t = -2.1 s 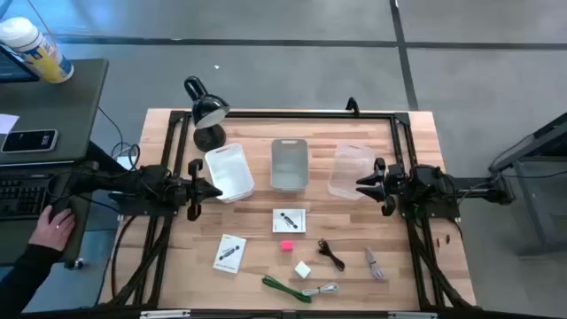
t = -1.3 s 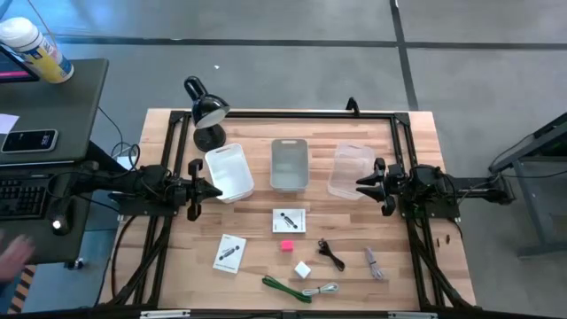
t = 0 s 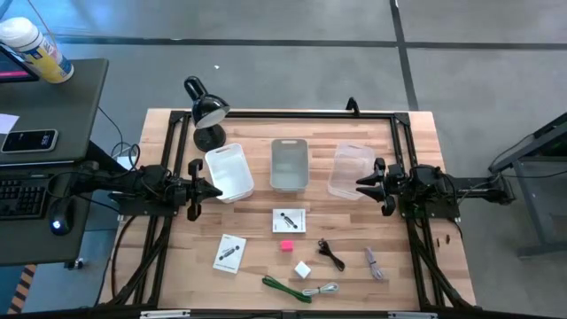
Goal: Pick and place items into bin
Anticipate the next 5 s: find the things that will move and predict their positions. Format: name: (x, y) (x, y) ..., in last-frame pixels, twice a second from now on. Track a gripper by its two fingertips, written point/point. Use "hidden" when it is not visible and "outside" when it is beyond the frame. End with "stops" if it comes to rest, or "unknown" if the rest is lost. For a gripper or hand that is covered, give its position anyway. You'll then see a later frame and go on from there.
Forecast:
robot's left gripper: (222, 194)/(222, 194) (222, 193)/(221, 193) (212, 181)/(212, 181) (208, 175)/(208, 175) (203, 183)/(203, 183) (207, 188)/(206, 188) (214, 197)/(214, 197) (216, 199)/(216, 199) (216, 198)/(216, 199) (217, 197)/(217, 197) (219, 192)/(218, 192)
robot's right gripper: (356, 189)/(355, 183) (356, 189)/(355, 183) (361, 174)/(359, 172) (365, 169)/(362, 169) (364, 173)/(361, 170) (342, 217)/(342, 212) (362, 248)/(365, 242) (370, 270)/(374, 265) (381, 270)/(386, 266) (373, 272)/(381, 267) (364, 260)/(375, 254)

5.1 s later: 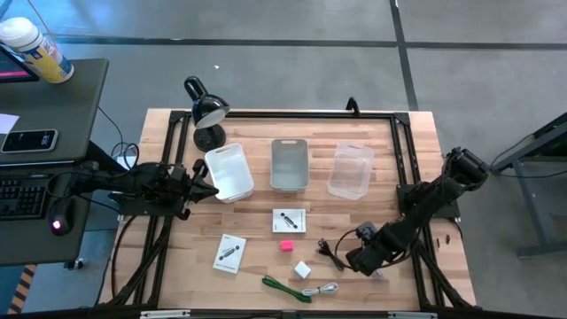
lavender coiled cable: (375, 265) (375, 265) hidden hidden hidden hidden hidden hidden hidden (349, 169) (350, 171)
robot's right gripper: (364, 259)/(375, 253) (368, 260)/(375, 256) (369, 257)/(370, 257) (356, 251)/(357, 250) (353, 229)/(354, 228) (354, 192)/(355, 191) (354, 160)/(355, 159) (355, 160)/(357, 159) (352, 159)/(354, 159) (349, 161)/(356, 159) (345, 175)/(352, 170)

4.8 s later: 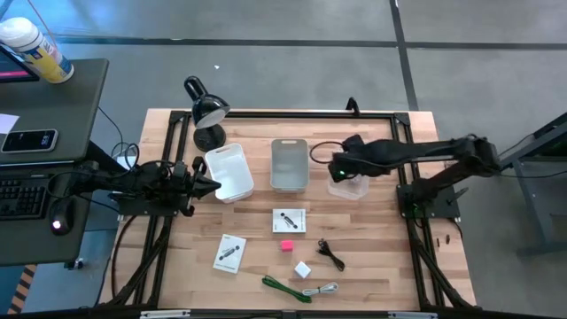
robot's right gripper: (346, 162)/(354, 158) (348, 202)/(352, 195) (349, 226)/(354, 221) (336, 241)/(342, 235) (328, 255)/(333, 249) (323, 253)/(328, 248) (325, 250)/(331, 245) (326, 252)/(331, 247) stops

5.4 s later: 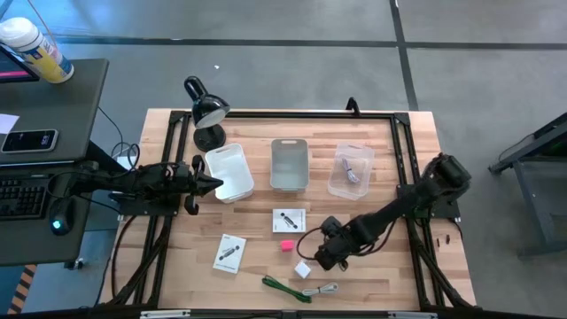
black coiled cable: (336, 253) hidden hidden (362, 163) (355, 165) (355, 166) (354, 167) hidden (354, 167) stops
robot's right gripper: (331, 249)/(334, 247) (332, 212)/(334, 210) (355, 163)/(359, 162) (356, 152)/(360, 150) (354, 158)/(358, 157) (355, 159)/(358, 158) (353, 161)/(361, 157) (350, 177)/(358, 172) (333, 217)/(337, 211) (334, 266)/(336, 256) (327, 299)/(328, 287)

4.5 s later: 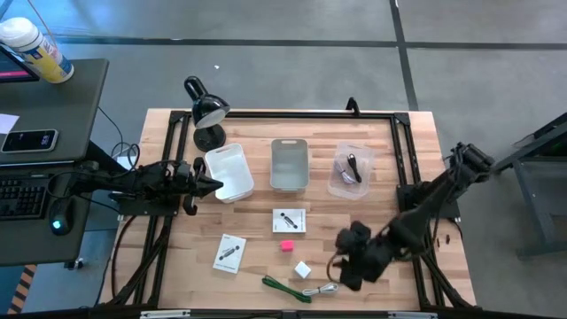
white coiled cable: (321, 290) (321, 290) (321, 290) (321, 289) (322, 285) (326, 276) (331, 269) (332, 266) (338, 239) (344, 213) (353, 166)
robot's right gripper: (334, 266)/(336, 256) (327, 299)/(328, 287) (321, 294)/(322, 284) (325, 298)/(324, 288) (328, 286)/(329, 278) (333, 275)/(334, 272) (339, 269)/(340, 265) (336, 267)/(338, 264) (333, 254)/(335, 252) (341, 211)/(343, 209) (355, 167)/(357, 165)

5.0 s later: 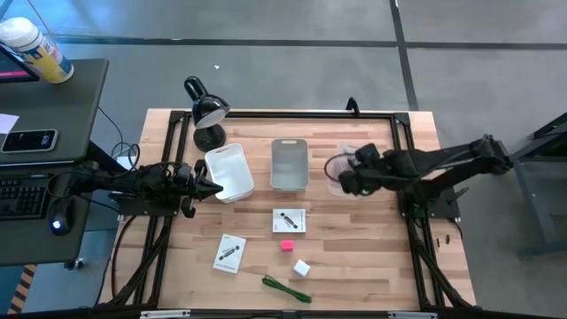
robot's left gripper: (223, 189)/(223, 190) (223, 190)/(223, 190) (223, 190)/(223, 190) (223, 191)/(223, 191) (222, 193)/(222, 193) (213, 198)/(213, 198) (230, 222)/(230, 222) (256, 253)/(256, 253) (268, 267)/(267, 267) (278, 280)/(278, 281) (282, 284)/(278, 291)
robot's right gripper: (355, 167)/(357, 165) (355, 160)/(357, 160) (355, 167)/(358, 166) (353, 168)/(357, 167) (351, 168)/(359, 165) (342, 162)/(352, 157) (326, 164)/(336, 155) (328, 196)/(335, 185) (335, 217)/(341, 206) (356, 233)/(360, 221) (361, 241)/(364, 228)

